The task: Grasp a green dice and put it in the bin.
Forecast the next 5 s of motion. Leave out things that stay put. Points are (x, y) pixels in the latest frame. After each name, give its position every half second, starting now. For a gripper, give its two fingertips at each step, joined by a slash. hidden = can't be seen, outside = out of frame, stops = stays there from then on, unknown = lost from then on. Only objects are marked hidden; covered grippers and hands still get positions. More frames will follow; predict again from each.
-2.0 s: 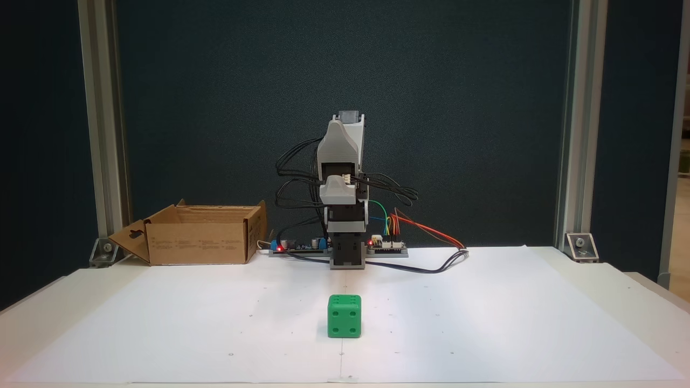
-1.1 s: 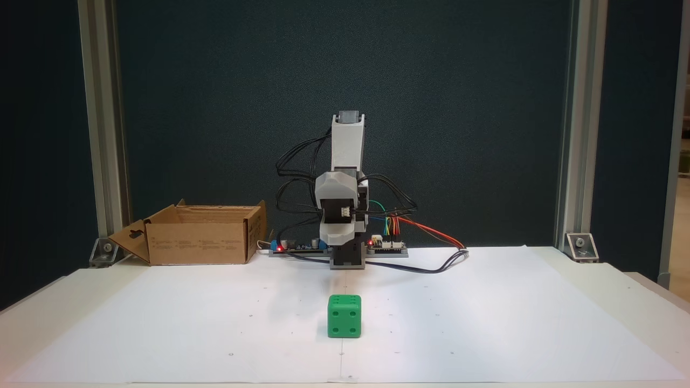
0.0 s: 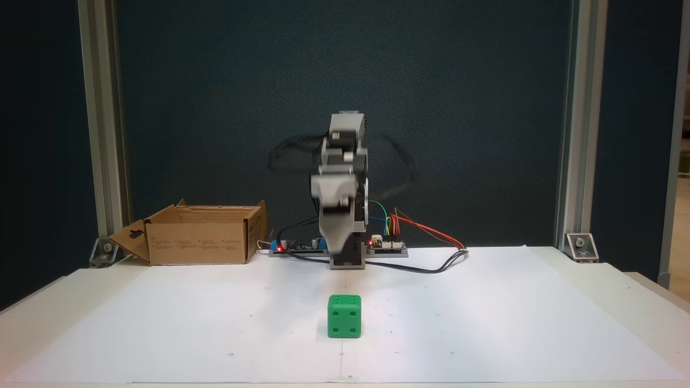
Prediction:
gripper: (333, 194)/(337, 230) (351, 163)/(352, 187) (349, 210)/(352, 208) (346, 235)/(353, 232) (347, 273)/(355, 264) (347, 279)/(355, 269) (347, 304)/(355, 288) (347, 325)/(355, 307) (348, 332)/(355, 314) (348, 347)/(355, 328) (348, 352)/(355, 333)

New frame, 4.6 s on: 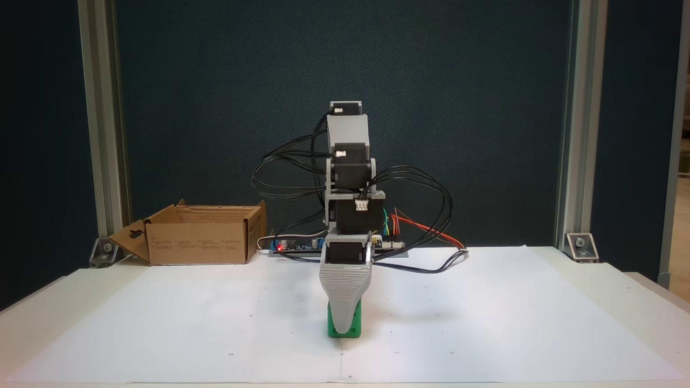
green dice: (345, 316) (345, 316) (344, 316) (344, 316) (347, 251) (273, 177) (222, 164) hidden hidden hidden hidden
gripper: (348, 347)/(355, 328) (347, 353)/(354, 333) (341, 355)/(350, 334) (345, 350)/(349, 339) (350, 281)/(354, 275) (248, 188)/(265, 193) (185, 153)/(202, 161) (189, 201)/(205, 204) (155, 180)/(187, 193) (151, 63)/(183, 109) (323, 136)/(328, 180)

